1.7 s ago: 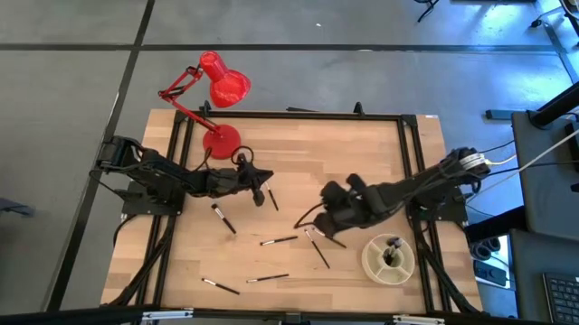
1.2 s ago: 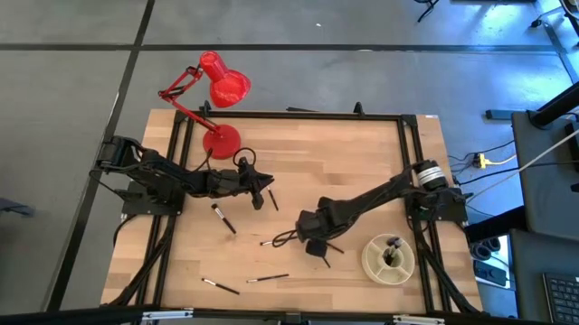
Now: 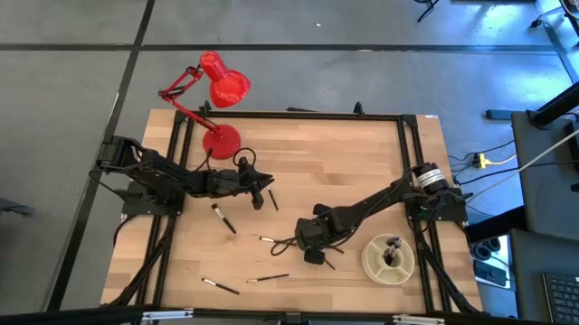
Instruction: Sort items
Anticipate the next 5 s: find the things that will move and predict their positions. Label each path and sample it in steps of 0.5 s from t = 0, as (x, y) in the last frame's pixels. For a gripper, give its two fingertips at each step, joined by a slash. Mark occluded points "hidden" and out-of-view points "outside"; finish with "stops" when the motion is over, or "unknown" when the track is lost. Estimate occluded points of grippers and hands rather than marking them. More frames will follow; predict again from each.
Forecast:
thin black makeup brush: (327, 244) (323, 236) (353, 230) (371, 236) (383, 246) (390, 251) (392, 251) (392, 251) (392, 251) (392, 251) hidden
thin black makeup brush: (318, 252) (318, 253) (318, 253) (318, 253) (318, 253) (318, 253) (318, 253) (318, 253) (325, 249) (347, 241) (384, 246)
robot's right gripper: (308, 240)/(310, 234) (311, 226)/(311, 226) (333, 208)/(333, 208) (369, 235)/(369, 235) (373, 244)/(374, 241) (353, 211)/(357, 205) (306, 231)/(310, 225) (299, 239)/(302, 232) (309, 238)/(309, 238) (334, 218)/(334, 217) (368, 229)/(368, 229)

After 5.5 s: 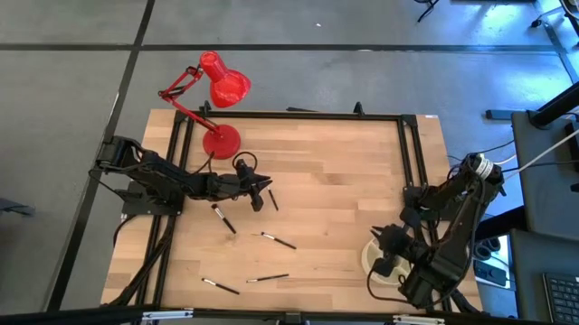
thin black makeup brush: (271, 194) (271, 194) (271, 194) (271, 194) (271, 194) (271, 194) (271, 194) (271, 194) (271, 193) (272, 188) (296, 189)
robot's left gripper: (271, 178)/(272, 181) (272, 182)/(273, 185) (277, 187)/(279, 193) (275, 192)/(277, 200) (276, 195)/(275, 204) (264, 175)/(263, 183) (264, 176)/(261, 182) (265, 177)/(262, 183) (266, 177)/(264, 180) (265, 174)/(265, 174) (288, 170)/(288, 170)
robot's right gripper: (371, 231)/(372, 228) (360, 222)/(367, 212) (315, 216)/(318, 207) (316, 204)/(319, 196) (319, 198)/(323, 190) (317, 197)/(321, 190) (317, 202)/(321, 194) (317, 211)/(320, 203) (318, 216)/(321, 209) (320, 217)/(322, 209) (332, 196)/(337, 189)

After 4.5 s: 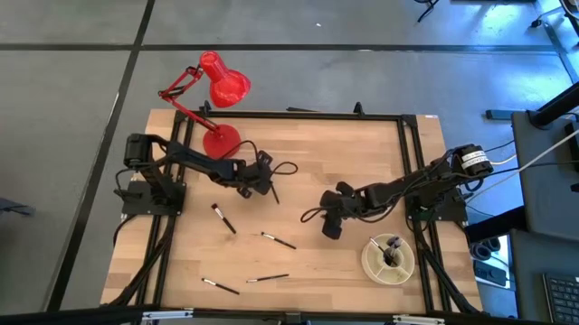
thin black makeup brush: (272, 187) (298, 190) (327, 199) (359, 224) (377, 245) hidden hidden hidden (308, 217) stops
robot's left gripper: (266, 173)/(266, 173) (291, 170)/(291, 170) (326, 179)/(326, 179) (362, 201)/(362, 201) (398, 226)/(398, 226) (397, 220)/(397, 220) (396, 229)/(396, 229) (396, 229)/(396, 229) (395, 228)/(394, 228) (386, 207)/(385, 209) (371, 190)/(371, 192)
robot's right gripper: (320, 215)/(323, 207) (333, 196)/(338, 190) (333, 192)/(339, 187) (331, 181)/(337, 177) (331, 180)/(337, 176) (331, 180)/(337, 176) (331, 180)/(337, 176) (331, 180)/(337, 176) (330, 182)/(336, 178) (325, 181)/(330, 175) (319, 163)/(324, 157)

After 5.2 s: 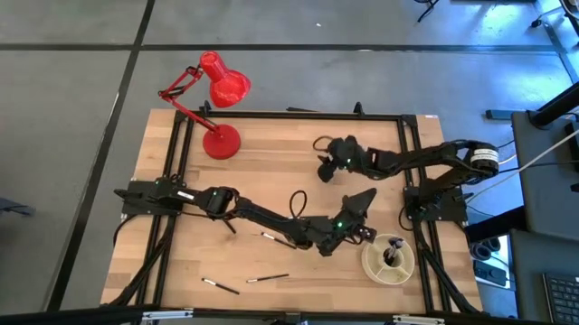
thin black makeup brush: (308, 217) (308, 217) (308, 217) (308, 217) (308, 217) (308, 217) (310, 215) (324, 217) (351, 231) (378, 245) (352, 241)
robot's left gripper: (374, 187)/(374, 189) (361, 202)/(360, 205) (342, 214)/(342, 214) (298, 197)/(298, 197) (263, 180)/(266, 185) (259, 182)/(262, 188) (253, 180)/(256, 184) (253, 178)/(255, 182) stops
robot's right gripper: (318, 155)/(323, 150) (325, 154)/(329, 147) (327, 159)/(331, 153) (318, 176)/(321, 169) (293, 218)/(294, 210) (286, 222)/(286, 213) (287, 215)/(287, 213) (296, 198)/(296, 198) (352, 211)/(352, 211) (362, 235)/(362, 235) (363, 236)/(365, 231)

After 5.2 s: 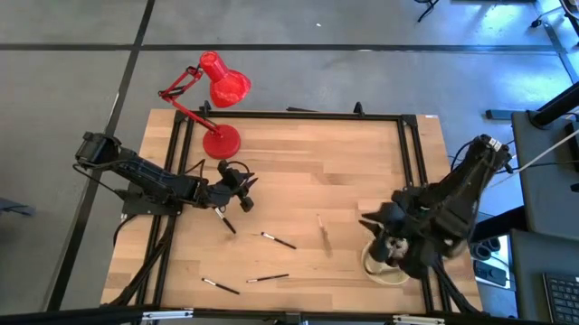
thin black makeup brush: (324, 235) (310, 237) (309, 237) (309, 237) (309, 222) (343, 235) (376, 252) (385, 252) (390, 251) stops
robot's left gripper: (255, 174)/(258, 178) (255, 173)/(258, 177) (256, 174)/(258, 178) (256, 174)/(258, 178) (256, 174)/(258, 178) (256, 174)/(258, 178) (255, 173)/(258, 177) (255, 172)/(258, 176) (256, 172)/(259, 176) (266, 190)/(267, 195) (242, 195)/(242, 200)
robot's right gripper: (359, 221)/(361, 216) (317, 204)/(320, 200) (300, 213)/(302, 209) (298, 218)/(300, 215) (299, 223)/(299, 222) (304, 220)/(304, 219) (359, 235)/(359, 235) (372, 245)/(372, 245) (370, 244)/(371, 238) (345, 205)/(348, 199) (326, 191)/(329, 186)

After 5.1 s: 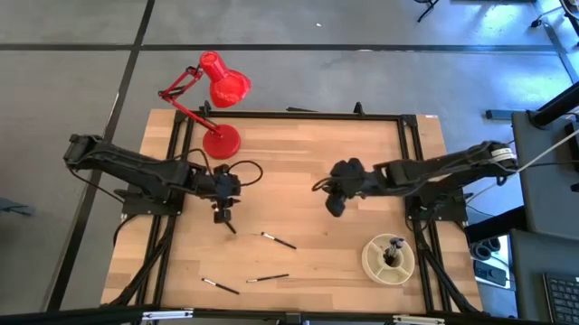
thick black makeup brush: (223, 218) (223, 218) (223, 218) (227, 218) (246, 215) (262, 213) (262, 213) (263, 212) (266, 207) (273, 200) (283, 200)
robot's left gripper: (239, 196)/(240, 201) (221, 194)/(222, 202) (213, 200)/(213, 209) (210, 203)/(210, 208) (226, 203)/(226, 203) (265, 190)/(265, 190) (270, 200)/(270, 201) (270, 200)/(275, 209) (268, 200)/(271, 205) (289, 191)/(291, 195) (312, 182)/(312, 184)
robot's right gripper: (322, 189)/(325, 185) (307, 189)/(310, 185) (305, 193)/(308, 189) (306, 193)/(309, 189) (314, 186)/(317, 182) (296, 202)/(298, 197) (290, 208)/(292, 204) (295, 226)/(297, 222) (304, 229)/(306, 225) (316, 213)/(318, 209) (318, 192)/(321, 188)

